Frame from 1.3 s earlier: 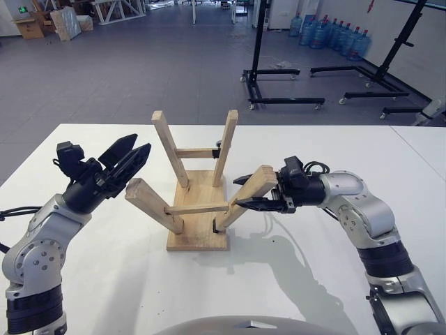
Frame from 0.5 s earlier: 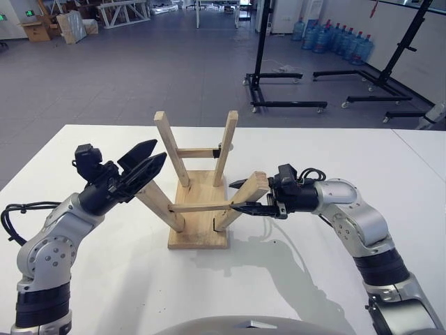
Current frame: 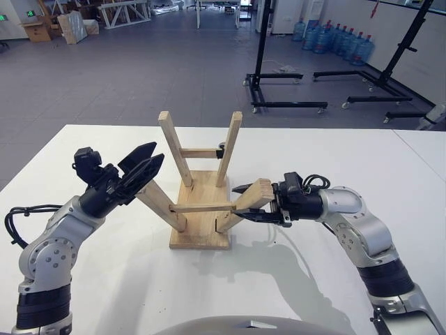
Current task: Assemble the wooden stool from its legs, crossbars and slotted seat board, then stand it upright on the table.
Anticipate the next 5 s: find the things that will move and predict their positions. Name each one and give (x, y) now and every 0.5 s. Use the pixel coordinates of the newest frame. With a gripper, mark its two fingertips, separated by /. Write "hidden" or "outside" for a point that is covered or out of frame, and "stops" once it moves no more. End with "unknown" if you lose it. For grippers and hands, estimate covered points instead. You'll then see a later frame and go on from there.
wooden stool: (201, 191) (203, 188) (206, 185) (209, 182) (212, 181) (214, 179) stops
left gripper: (156, 143)/(164, 154) (161, 142)/(169, 154) (166, 141)/(175, 154) (172, 141)/(183, 154) (187, 145)/(201, 159) (202, 149)/(219, 164) (207, 150)/(225, 165) (205, 149)/(223, 164) (205, 148)/(223, 164) (202, 147)/(220, 162) (196, 145)/(214, 160)
right gripper: (231, 189)/(233, 212) (230, 187)/(230, 211) (228, 185)/(228, 210) (232, 175)/(228, 201) (256, 133)/(240, 164) (280, 92)/(252, 127) (260, 105)/(240, 142) (231, 131)/(221, 171) (278, 107)/(258, 139) (326, 98)/(301, 109) (289, 122)/(271, 133)

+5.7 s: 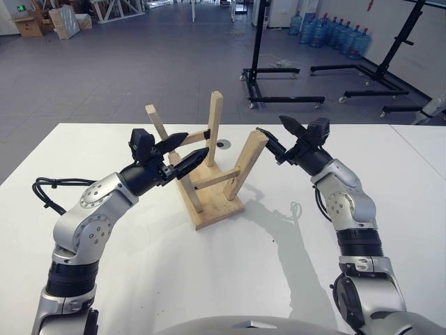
wooden stool: (206, 170) (208, 172) (190, 190) (190, 190) (195, 204) (190, 217) (246, 230) (251, 216) stops
left gripper: (188, 133)/(209, 149) (170, 135)/(192, 149) (117, 141)/(145, 144) (139, 135)/(161, 141) (125, 163)/(144, 171) (120, 164)/(138, 172) (99, 184)/(119, 179) (119, 184)/(139, 181) (130, 177)/(150, 176) (125, 176)/(144, 175) (119, 182)/(142, 183)
right gripper: (279, 116)/(256, 128) (246, 131)/(226, 149) (237, 182)/(238, 222) (231, 177)/(229, 204) (228, 209)/(232, 231) (217, 225)/(219, 239) (265, 225)/(266, 224) (266, 199)/(272, 191) (268, 195)/(279, 183) (291, 205)/(302, 191) (310, 204)/(308, 214)

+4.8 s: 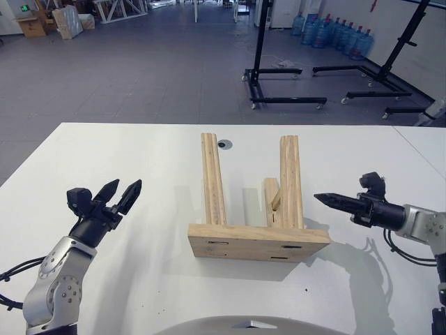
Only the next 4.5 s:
wooden stool: (253, 214) (253, 214) (253, 214) (253, 211) (251, 204) (219, 159) (216, 158) (223, 171) (232, 136) (229, 144)
left gripper: (118, 179)/(141, 180) (119, 185)/(143, 188) (121, 188)/(145, 193) (122, 188)/(146, 193) (112, 200)/(136, 201) (112, 207)/(134, 206) (122, 210)/(144, 210) (133, 213)/(155, 213) (138, 213)/(161, 213) (143, 211)/(166, 211)
right gripper: (317, 198)/(314, 195) (300, 213)/(300, 241) (290, 231)/(292, 264) (290, 243)/(292, 256) (296, 239)/(297, 247) (267, 180)/(267, 180) (269, 156)/(268, 151) (280, 144)/(279, 135) (279, 124)/(280, 114) (277, 124)/(278, 110)

